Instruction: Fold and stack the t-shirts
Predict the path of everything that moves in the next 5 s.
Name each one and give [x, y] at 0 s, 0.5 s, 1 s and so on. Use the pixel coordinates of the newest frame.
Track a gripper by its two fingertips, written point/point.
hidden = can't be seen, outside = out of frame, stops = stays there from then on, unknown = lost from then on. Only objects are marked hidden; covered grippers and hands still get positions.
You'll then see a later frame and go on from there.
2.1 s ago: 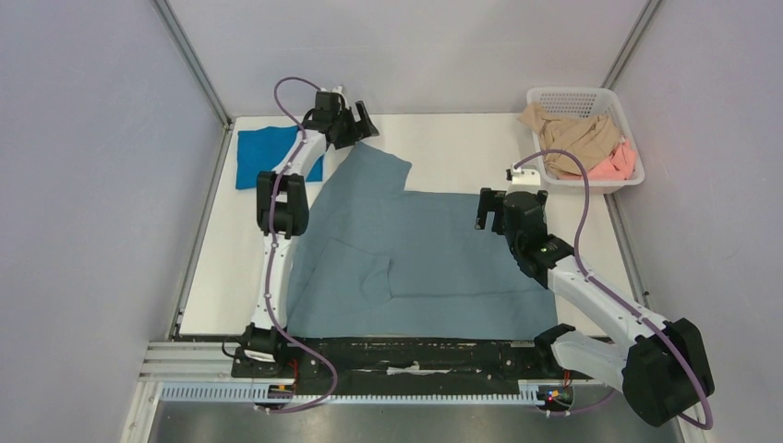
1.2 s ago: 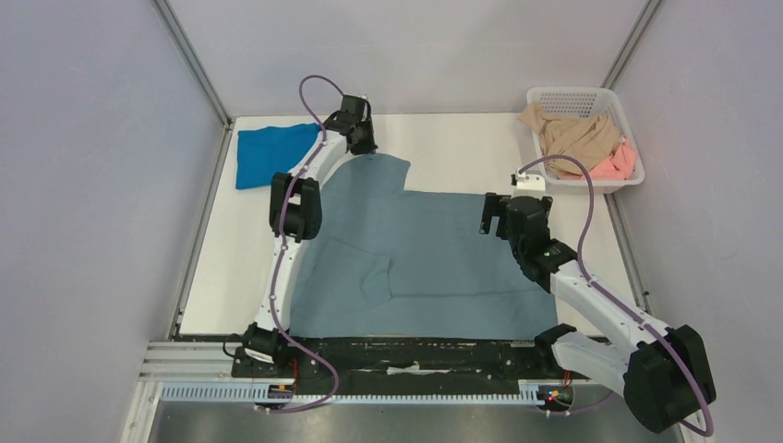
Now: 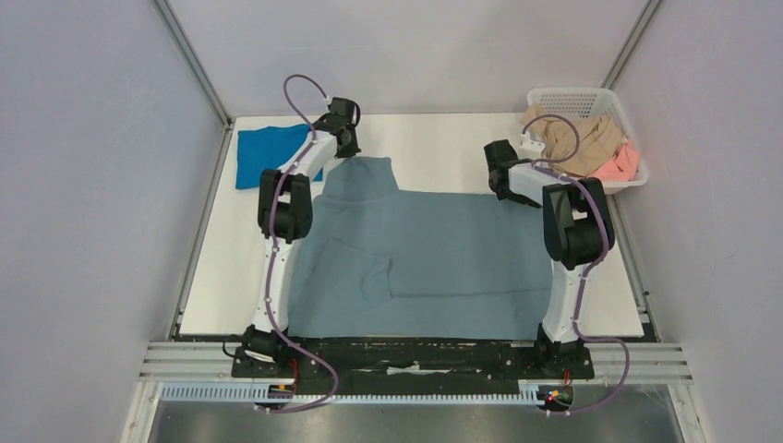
grey-blue t-shirt: [414, 256] [414, 256] [411, 250] [411, 254] [414, 262] [415, 272] [417, 277] stops
robot's left gripper: [350, 155]/[350, 155] [350, 156]/[350, 156] [348, 142]/[348, 142] [354, 167]/[354, 167] [356, 185]/[356, 185] [344, 213]/[344, 213] [329, 237]/[329, 237] [323, 244]/[323, 244] [332, 287]/[333, 286] [334, 277]/[356, 267] [362, 256]/[385, 248]
robot's right gripper: [524, 196]/[547, 202] [528, 201]/[530, 202] [523, 191]/[523, 191] [517, 200]/[517, 200] [519, 211]/[519, 211] [523, 222]/[523, 222] [527, 227]/[528, 227] [529, 234]/[529, 234] [528, 258]/[537, 259] [517, 246]/[555, 252] [501, 249]/[537, 250]

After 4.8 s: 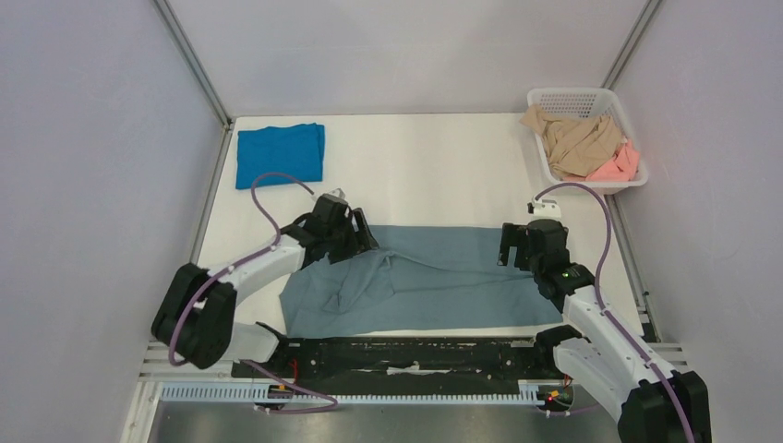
grey-blue t-shirt: [418, 278] [418, 278] [418, 278] [418, 278] [427, 250] [437, 217] stops
robot's left gripper: [354, 254]/[377, 245] [377, 274]/[401, 271] [391, 306]/[415, 309] [363, 264]/[388, 254] [412, 194]/[430, 178] [443, 155]/[454, 136] [437, 150]/[449, 135] [428, 163]/[453, 159] [373, 310]/[401, 316] [391, 310]/[399, 311] [397, 308]/[397, 308]
robot's right gripper: [503, 249]/[539, 251] [500, 249]/[536, 250] [499, 248]/[536, 248] [479, 251]/[511, 251] [461, 266]/[491, 262] [429, 298]/[452, 281] [429, 291]/[455, 274] [455, 266]/[489, 261] [469, 299]/[502, 293] [471, 305]/[500, 301] [474, 312]/[488, 309]

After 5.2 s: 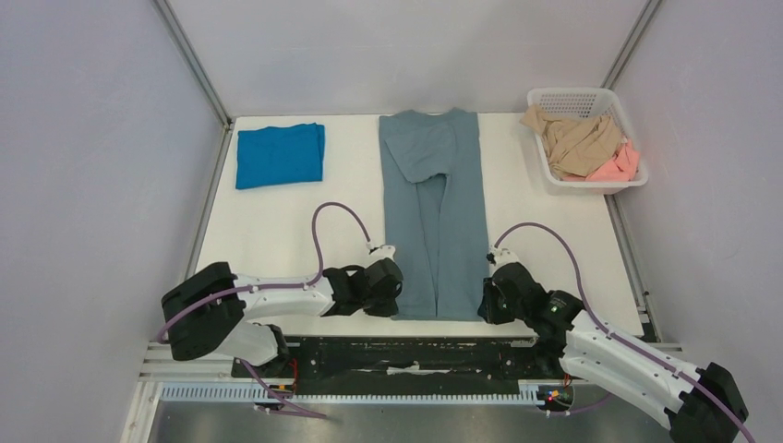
grey-blue t-shirt: [436, 217] [432, 222] [431, 202] [431, 188] [431, 185] [431, 184] [431, 184] [431, 184] [431, 184] [430, 187] [421, 224]
robot's left gripper: [396, 309]/[396, 309] [393, 320]/[393, 320] [402, 262]/[402, 262] [394, 211]/[394, 211] [390, 192]/[390, 192] [369, 175]/[387, 166] [366, 245]/[385, 237] [384, 246]/[388, 244] [389, 243]/[389, 243] [385, 249]/[385, 249] [377, 304]/[377, 304]
robot's right gripper: [479, 313]/[482, 313] [472, 318]/[472, 317] [466, 271]/[467, 271] [473, 215]/[474, 215] [467, 191]/[468, 191] [449, 168]/[479, 169] [466, 231]/[497, 234] [467, 239]/[497, 243] [468, 240]/[489, 243] [477, 251]/[477, 251] [478, 297]/[479, 297]

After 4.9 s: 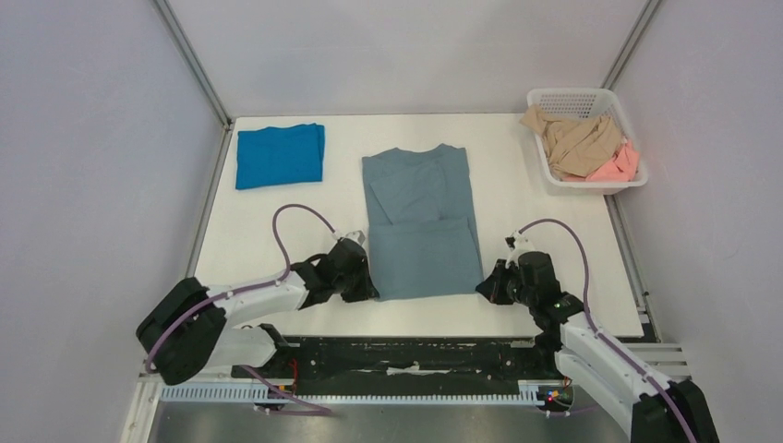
grey-blue t-shirt: [421, 224] [420, 229] [417, 206] [418, 195] [417, 188] [417, 187] [417, 187] [419, 186] [385, 176] [335, 148] [318, 145]
robot's left gripper: [377, 294]/[377, 294] [377, 301]/[377, 301] [375, 238]/[375, 238] [369, 184]/[369, 184] [368, 160]/[368, 160] [360, 161]/[382, 153] [364, 191]/[384, 185] [381, 183]/[381, 183] [351, 167]/[351, 167] [311, 125]/[311, 125] [296, 99]/[296, 99]
robot's right gripper: [478, 287]/[479, 287] [479, 294]/[480, 294] [473, 233]/[474, 233] [467, 171]/[468, 171] [459, 151]/[460, 151] [447, 139]/[474, 145] [458, 188]/[486, 190] [466, 203]/[495, 204] [474, 204]/[504, 207] [484, 205]/[516, 209] [485, 210]/[517, 215]

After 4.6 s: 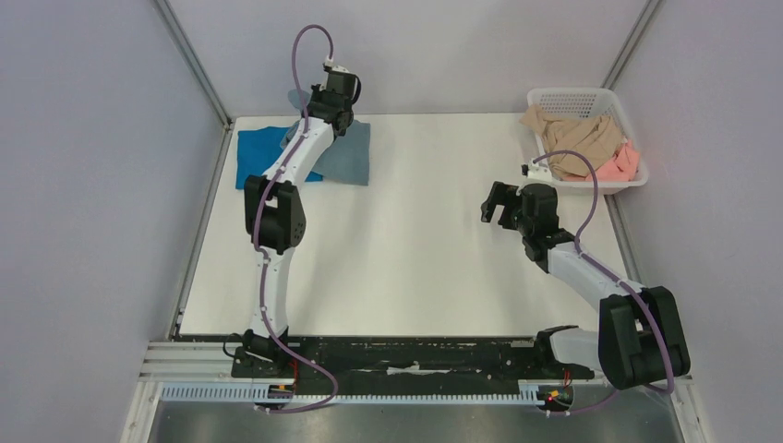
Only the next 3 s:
grey-blue t-shirt: [330, 146] [316, 145] [301, 144] [289, 144] [278, 149] stops
robot's left gripper: [307, 118]/[307, 118] [293, 94]/[293, 94] [280, 95]/[280, 95] [250, 124]/[250, 124] [237, 138]/[261, 133] [310, 179]/[336, 171] [311, 241]/[338, 234]
robot's right gripper: [484, 205]/[516, 210] [485, 210]/[518, 215] [486, 212]/[518, 217] [485, 214]/[517, 219] [487, 209]/[520, 215] [492, 226]/[524, 231] [495, 241]/[527, 246]

